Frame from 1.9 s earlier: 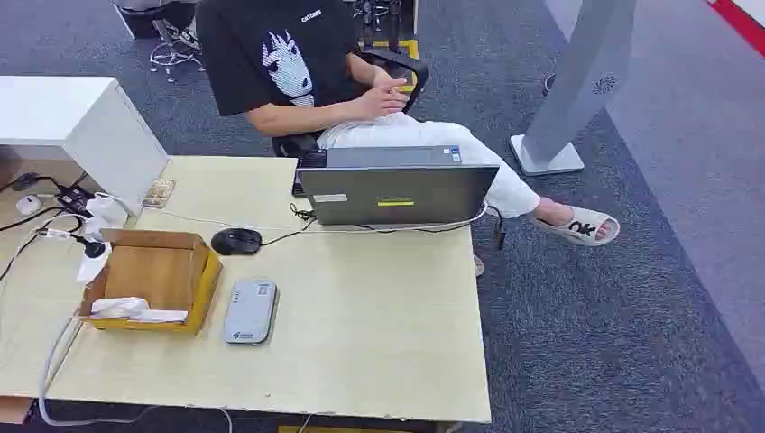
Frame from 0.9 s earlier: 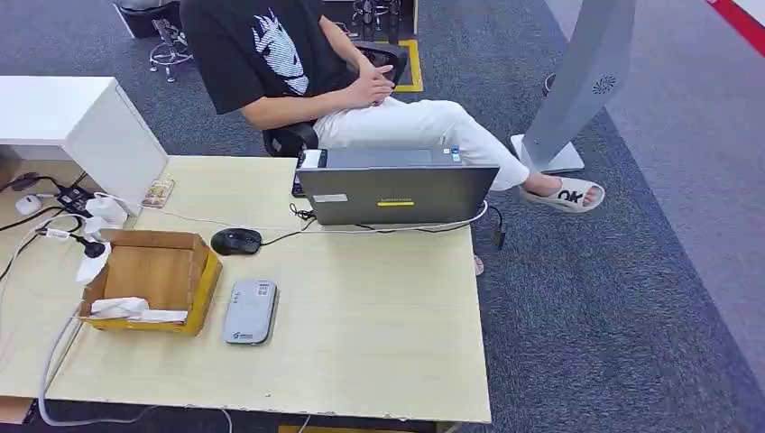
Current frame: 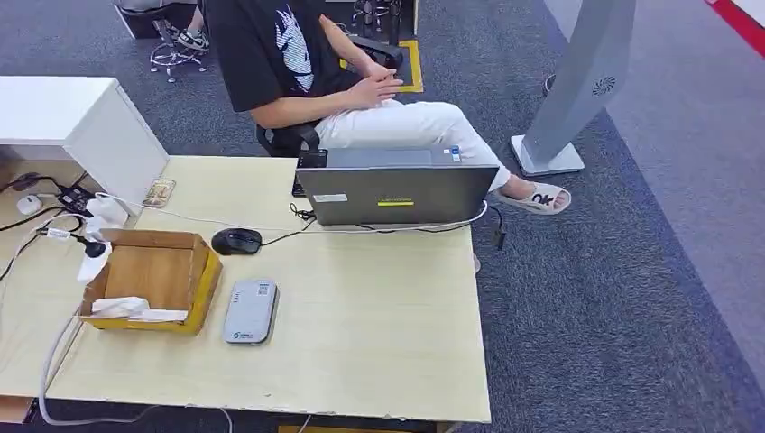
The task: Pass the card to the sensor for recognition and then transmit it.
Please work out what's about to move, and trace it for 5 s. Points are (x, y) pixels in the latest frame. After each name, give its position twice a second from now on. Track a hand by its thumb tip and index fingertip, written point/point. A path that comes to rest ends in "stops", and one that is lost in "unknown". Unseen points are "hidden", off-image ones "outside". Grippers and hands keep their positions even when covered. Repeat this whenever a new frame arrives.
yellow patterned card: hidden hidden hidden hidden (348, 59) (59, 165) (84, 248) (86, 258) (88, 268) (136, 272) (177, 272)
robot hand: outside outside outside outside outside (6, 291)/(0, 269) (65, 282)/(24, 282) (71, 281)/(45, 276) (78, 280)/(65, 270) (126, 281)/(118, 269) (169, 279)/(166, 268)
human hand on the left: (394, 71)/(402, 81) (397, 72)/(402, 84) (399, 74)/(405, 86) (368, 63)/(374, 74) (336, 53)/(342, 61) (67, 148)/(56, 141) (81, 250)/(69, 251) (124, 224)/(120, 228) (166, 198)/(170, 204) (191, 198)/(195, 208) (197, 205)/(201, 216)
human hand on the right: (388, 71)/(390, 87) (392, 72)/(391, 89) (396, 73)/(394, 89) (405, 76)/(408, 88) (415, 79)/(422, 87) (443, 71)/(443, 80) (441, 77)/(438, 87) (437, 81)/(436, 92) (432, 85)/(434, 96) (410, 117)/(415, 126) (404, 126)/(409, 134)

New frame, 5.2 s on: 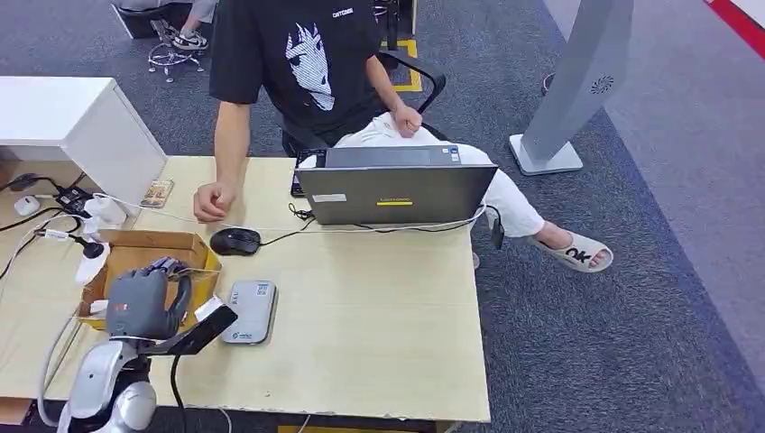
yellow patterned card: (191, 272) (201, 281) (208, 287) (227, 287) (242, 289) (238, 285) (225, 274) (215, 264) (212, 261) (212, 261) (187, 230)
robot hand: (184, 278)/(184, 267) (196, 287)/(195, 276) (202, 292)/(201, 281) (220, 292)/(221, 281) (236, 294)/(239, 283) (233, 289)/(236, 278) (223, 278)/(225, 267) (215, 269)/(217, 258) (213, 264)/(214, 254) (213, 264)/(215, 254) (186, 234)/(188, 223)
human hand on the left: (198, 208)/(202, 219) (197, 208)/(201, 219) (196, 209)/(200, 220) (196, 209)/(200, 220) (196, 209)/(200, 220) (196, 209)/(200, 220) (196, 209)/(200, 220) (187, 197)/(180, 212) (166, 179)/(142, 200) (164, 192)/(139, 219) (183, 211)/(160, 241)

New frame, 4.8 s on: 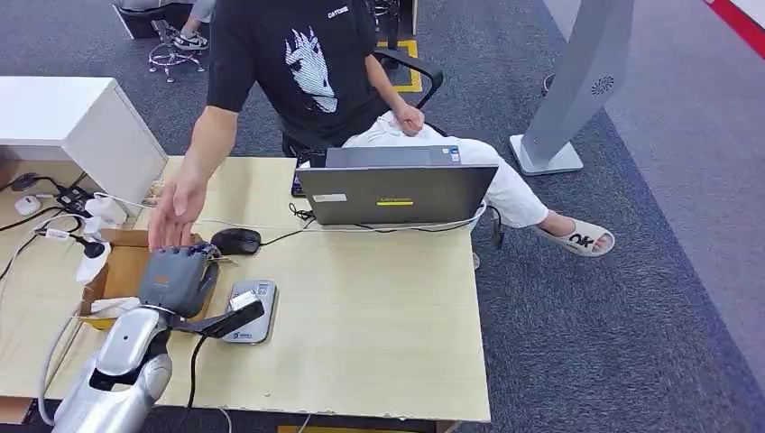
yellow patterned card: (212, 261) (150, 184) (114, 137) (147, 133) (217, 160) (242, 180) (251, 186) (252, 189) stops
robot hand: (213, 264)/(215, 254) (147, 189)/(148, 177) (107, 143)/(107, 131) (113, 152)/(105, 113) (126, 169)/(104, 91) (129, 171)/(107, 93) (129, 171)/(108, 93) (137, 233)/(113, 154) (148, 309)/(119, 230) (158, 386)/(126, 306) (146, 386)/(111, 308)
human hand on the left: (179, 213)/(153, 249) (188, 208)/(172, 230) (164, 174)/(157, 188) (147, 127)/(143, 140) (207, 155)/(204, 166) (236, 174)/(231, 184) (244, 177)/(237, 190) (242, 179)/(236, 192) (237, 182)/(233, 194) (233, 184)/(231, 195) (247, 181)/(234, 197)
human hand on the right: (404, 126)/(410, 134) (402, 125)/(408, 133) (400, 124)/(406, 133) (400, 124)/(406, 133) (397, 126)/(403, 134) (393, 129)/(399, 137) (395, 128)/(401, 137) (401, 133)/(408, 141) (407, 140)/(416, 148) (414, 146)/(424, 154) (415, 152)/(426, 161)

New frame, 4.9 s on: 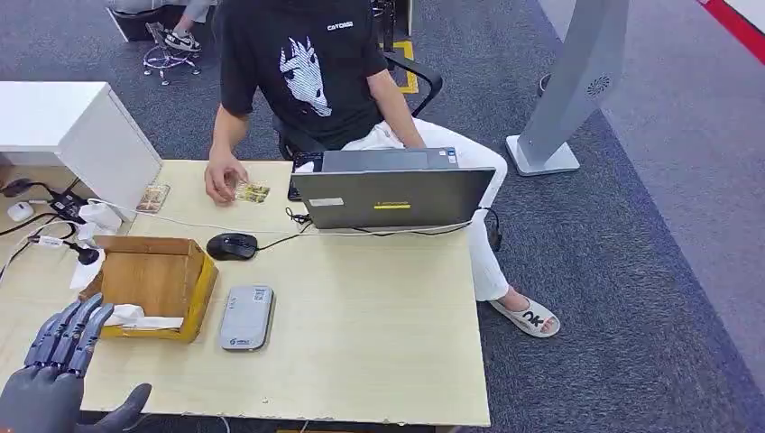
robot hand: (146, 386)/(111, 307) (146, 386)/(112, 309) (74, 389)/(72, 305) (50, 360)/(53, 278) (90, 344)/(91, 270) (135, 344)/(136, 274) (154, 344)/(153, 276) (158, 335)/(158, 291) (153, 322)/(157, 310) (147, 310)/(149, 298) (129, 266)/(131, 255)
human hand on the left: (245, 179)/(232, 196) (255, 185)/(240, 200) (255, 194)/(237, 213) (247, 197)/(238, 216) (171, 221)/(141, 230) (167, 233)/(143, 238) (167, 236)/(143, 239) (167, 236)/(143, 240) (168, 237)/(144, 240) (168, 236)/(144, 240) (152, 232)/(131, 226)

